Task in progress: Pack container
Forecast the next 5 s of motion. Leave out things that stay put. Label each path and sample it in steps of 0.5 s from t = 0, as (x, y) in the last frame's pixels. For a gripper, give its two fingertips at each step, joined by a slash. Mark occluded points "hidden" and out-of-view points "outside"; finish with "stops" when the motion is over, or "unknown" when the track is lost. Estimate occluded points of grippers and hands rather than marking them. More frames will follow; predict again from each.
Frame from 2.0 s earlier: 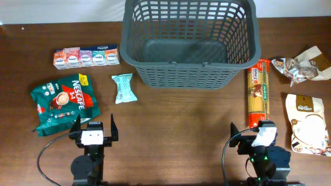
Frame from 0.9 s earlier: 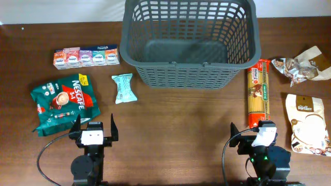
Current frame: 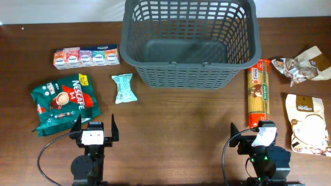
robot's left gripper: (83, 115)/(111, 115) (90, 124)/(116, 121) (83, 118)/(111, 115) (77, 96)/(107, 94) (47, 67)/(81, 62) (37, 79)/(72, 73) (34, 90)/(64, 82) (39, 94)/(67, 86) (49, 103)/(74, 94) (57, 96)/(82, 88) (64, 102)/(87, 94)
robot's right gripper: (232, 124)/(258, 123) (232, 124)/(258, 123) (232, 124)/(258, 123) (228, 118)/(254, 111) (241, 95)/(272, 87) (239, 85)/(268, 81) (285, 84)/(316, 93) (294, 86)/(325, 98) stops

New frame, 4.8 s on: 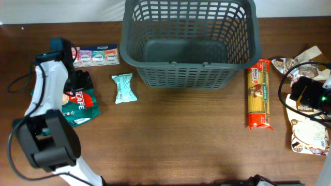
green Nescafe coffee bag: (66, 104) (65, 104) (64, 103) (65, 91) (67, 78) (61, 46) (90, 21) (154, 20) (185, 29) (190, 49) (192, 59)
robot's left gripper: (62, 96)/(87, 89) (66, 103)/(84, 98) (73, 101)/(74, 101) (72, 101)/(74, 100) (71, 77)/(73, 77) (59, 48)/(61, 47) outside (169, 7)/(170, 10) (180, 30)/(181, 32) (181, 19)/(190, 36) outside/(161, 17)

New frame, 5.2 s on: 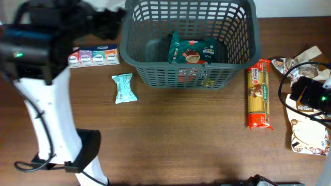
Kleenex tissue multipack: (86, 57) (86, 57) (86, 57) (86, 57) (86, 57) (86, 54) (83, 39) (81, 25) (120, 18) (169, 13) (189, 19)
robot's left gripper: outside/(118, 11) (60, 26)/(86, 21) (67, 45)/(85, 26) (83, 63)/(89, 42) (83, 62)/(86, 41) (88, 65)/(90, 51) (90, 62)/(91, 59) (79, 22)/(82, 20) outside outside/(178, 6) (185, 14)/(185, 19)

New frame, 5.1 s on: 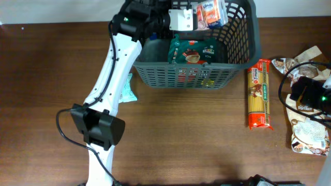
Kleenex tissue multipack: (189, 20) (189, 26) (187, 35) stops
robot's left gripper: (185, 16)/(185, 21) (185, 25)/(185, 30) outside/(192, 18) outside/(163, 4) (74, 25)/(107, 33) (77, 50)/(104, 49) (94, 79)/(117, 74) (108, 90)/(128, 88) (114, 89)/(134, 86) (116, 91)/(135, 84) (120, 90)/(133, 83)

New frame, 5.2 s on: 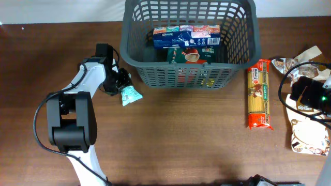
small light teal packet: (128, 90) (124, 85) (105, 47) (86, 8) (135, 25) (184, 41) (188, 51) (189, 54) stops
robot's left gripper: (123, 90)/(131, 85) (121, 83)/(122, 82) (98, 50)/(99, 49) outside (169, 27)/(169, 29) (184, 36)/(184, 38) (184, 24)/(186, 41) outside/(175, 15) (81, 12)/(113, 23) (16, 32)/(51, 29) (13, 34)/(49, 30)
robot's right gripper: (294, 86)/(325, 98) (294, 86)/(325, 98) (294, 86)/(325, 98) (294, 86)/(325, 98) (294, 86)/(325, 98) (294, 86)/(325, 98) (294, 86)/(325, 98) (294, 86)/(325, 98) (294, 86)/(325, 98) (288, 74)/(315, 85) (275, 78)/(297, 91)

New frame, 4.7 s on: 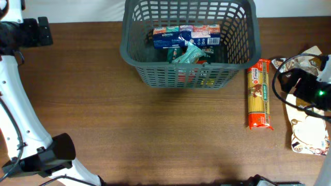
cream and brown Pantree pouch: (308, 125) (308, 125) (308, 125) (308, 125) (308, 125) (308, 125) (307, 124) (307, 124) (304, 119) (300, 108) (295, 96)
robot's right gripper: (279, 76)/(304, 87) (280, 91)/(305, 106) (299, 113)/(330, 127) (286, 125)/(313, 133) (290, 127)/(315, 132) (286, 129)/(312, 134) (290, 129)/(311, 132) (289, 129)/(307, 132) (289, 129)/(298, 131) (292, 129)/(292, 129) (292, 89)/(292, 89)

